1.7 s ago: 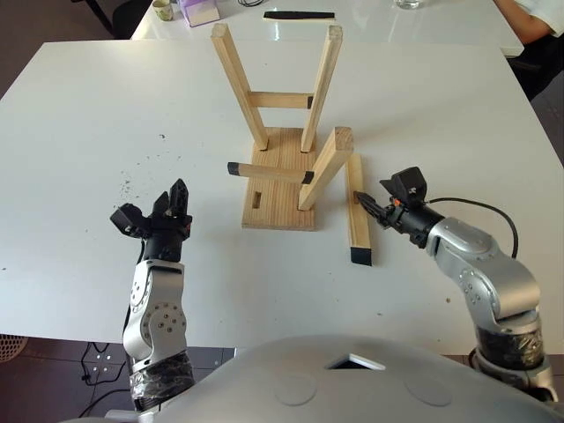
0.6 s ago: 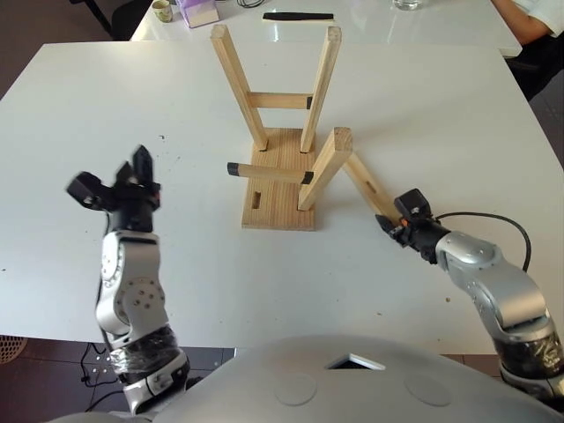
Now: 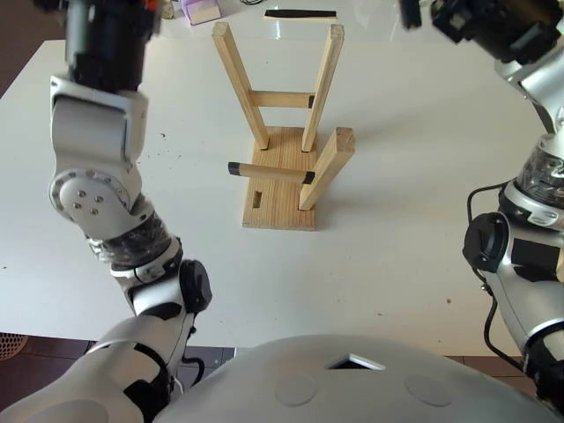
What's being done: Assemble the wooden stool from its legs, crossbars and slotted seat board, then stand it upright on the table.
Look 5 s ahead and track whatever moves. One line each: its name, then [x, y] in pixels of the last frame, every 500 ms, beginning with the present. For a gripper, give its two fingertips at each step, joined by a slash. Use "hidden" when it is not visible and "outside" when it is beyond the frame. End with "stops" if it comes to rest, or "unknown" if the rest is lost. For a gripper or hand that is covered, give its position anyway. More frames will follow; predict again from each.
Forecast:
wooden leg with black tip: hidden hidden [341, 27] [307, 56] [288, 76] [287, 72] [215, 57] [129, 73] [172, 115] [214, 158] [240, 182]
wooden stool assembly: [285, 144] [285, 144] [285, 144] [285, 144] [285, 144] [285, 144] [285, 144] [288, 145] [296, 149] [303, 154] [304, 153]
left gripper: outside outside [278, 15]/[248, 6] [313, 54]/[294, 22] [330, 77]/[320, 35] [320, 63]/[310, 27] [243, 46]/[226, 24] [154, 72]/[131, 62] [194, 118]/[178, 102] [234, 164]/[225, 142] [259, 191]/[254, 165]
right gripper: outside outside [360, 63]/[372, 32] [362, 111]/[366, 73] [363, 142]/[362, 99] [359, 140]/[359, 98] [386, 81]/[396, 54] [434, 9]/[455, 3] [425, 22]/[446, 12] [417, 35]/[436, 20] [396, 32]/[414, 18]

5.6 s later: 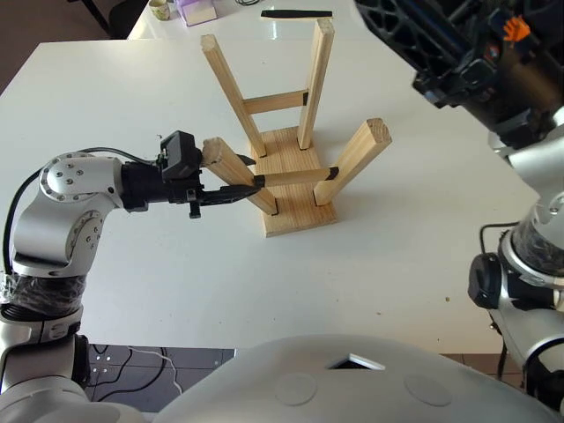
wooden leg with black tip: [241, 176] [251, 178] [256, 174] [263, 170] [254, 167] [241, 161] [214, 145] [207, 137] [234, 160] stops
wooden stool assembly: [295, 145] [293, 144] [293, 138] [295, 135] [294, 134] [291, 132] [276, 127] [273, 126] [286, 136] stops
left gripper: [262, 188]/[256, 162] [273, 188]/[266, 164] [279, 182]/[269, 159] [285, 181]/[277, 156] [275, 180]/[269, 155] [253, 172]/[246, 146] [189, 138]/[166, 109] outside [228, 108]/[226, 112] [224, 48]/[220, 50] [222, 5]/[217, 5]
right gripper: [348, 0]/[361, 0] [264, 98]/[267, 93] [282, 162]/[285, 158] [308, 13]/[312, 9] [332, 73]/[335, 69] [359, 114]/[361, 109] [397, 73]/[401, 69] [320, 52]/[323, 47] [327, 114]/[329, 109] [314, 51]/[317, 49] [303, 13]/[307, 12]

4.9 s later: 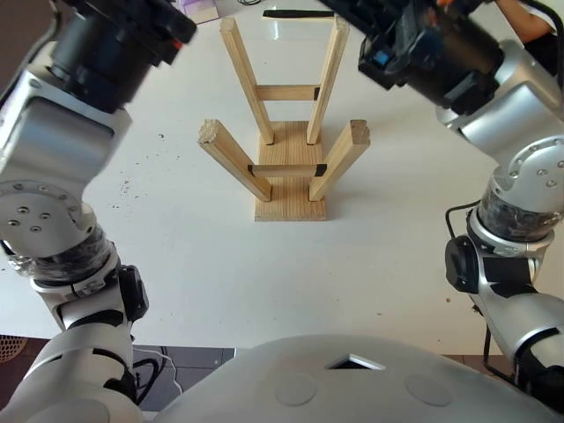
wooden leg with black tip: [234, 160] [230, 160] [214, 163] [197, 165] [213, 169] [238, 172] [262, 176] [268, 196] [268, 222] [243, 213] [236, 206]
wooden stool assembly: [286, 136] [284, 136] [279, 154] [273, 172] [290, 182] [313, 190] [335, 198] [338, 196] [336, 191] [315, 182] [309, 178]
left gripper: [220, 0]/[216, 0] [227, 26]/[224, 27] [231, 96]/[228, 96] [235, 166]/[233, 164] [240, 195]/[238, 194] [246, 215]/[243, 213] [251, 234]/[248, 232] [256, 238]/[254, 236] [261, 239]/[259, 236] [250, 224]/[248, 222] [227, 221]/[224, 219]
right gripper: [304, 0]/[308, 0] [298, 65]/[300, 60] [280, 129]/[282, 124] [263, 192]/[263, 187] [284, 179]/[285, 174] [316, 147]/[318, 141] [348, 115]/[350, 109] [370, 154]/[371, 149] [389, 212]/[389, 207] [379, 230]/[379, 226] [381, 220]/[382, 216]

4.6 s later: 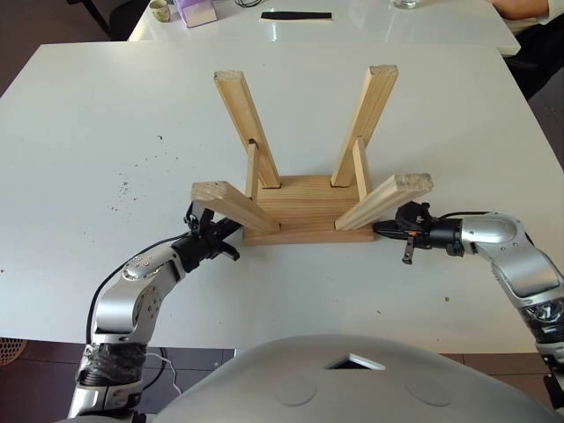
wooden leg with black tip: [234, 207] [236, 205] [235, 204] [236, 173] [237, 142] [241, 122] [251, 118] [252, 119] [250, 122] [248, 123] [248, 144]
wooden stool assembly: [308, 180] [309, 178] [309, 178] [309, 169] [308, 160] [308, 155] [308, 157] [308, 159] [308, 162] [307, 161] [308, 182]
left gripper: [246, 219]/[243, 217] [222, 221]/[219, 219] [237, 235]/[235, 233] [234, 229]/[232, 225] [230, 222]/[229, 218] [229, 211]/[228, 207] [230, 195]/[228, 191] [240, 204]/[237, 196] [252, 220]/[247, 206] [262, 226]/[254, 208] [262, 245]/[256, 228]
right gripper: [373, 229]/[373, 225] [383, 218]/[384, 214] [373, 234]/[374, 229] [377, 228]/[378, 224] [382, 223]/[382, 219] [387, 212]/[387, 207] [391, 190]/[393, 186] [381, 198]/[384, 189] [368, 214]/[371, 198] [360, 220]/[363, 200] [362, 238]/[365, 219]

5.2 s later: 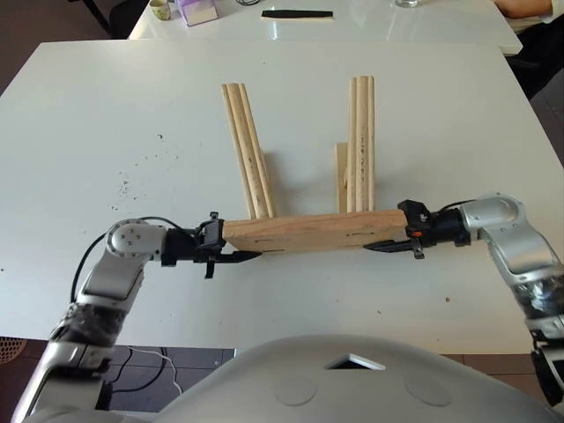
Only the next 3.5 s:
wooden leg with black tip: [248, 154] [239, 152] hidden hidden [246, 56] [250, 59] [249, 67] [250, 67]
wooden stool assembly: [308, 191] [320, 158] [344, 82] [321, 50] [282, 52] [289, 61] stops
left gripper: [263, 254]/[256, 238] [263, 225]/[256, 211] [278, 132]/[270, 136] [230, 36]/[233, 59] [182, 19]/[193, 42] [198, 30]/[202, 50] [182, 43]/[178, 63] [165, 97]/[143, 116]
right gripper: [363, 247]/[367, 228] [412, 190]/[411, 179] [471, 57]/[460, 77] [431, 16]/[421, 48] [367, 19]/[361, 54] [379, 21]/[372, 48] [407, 16]/[404, 33] [411, 74]/[437, 82]

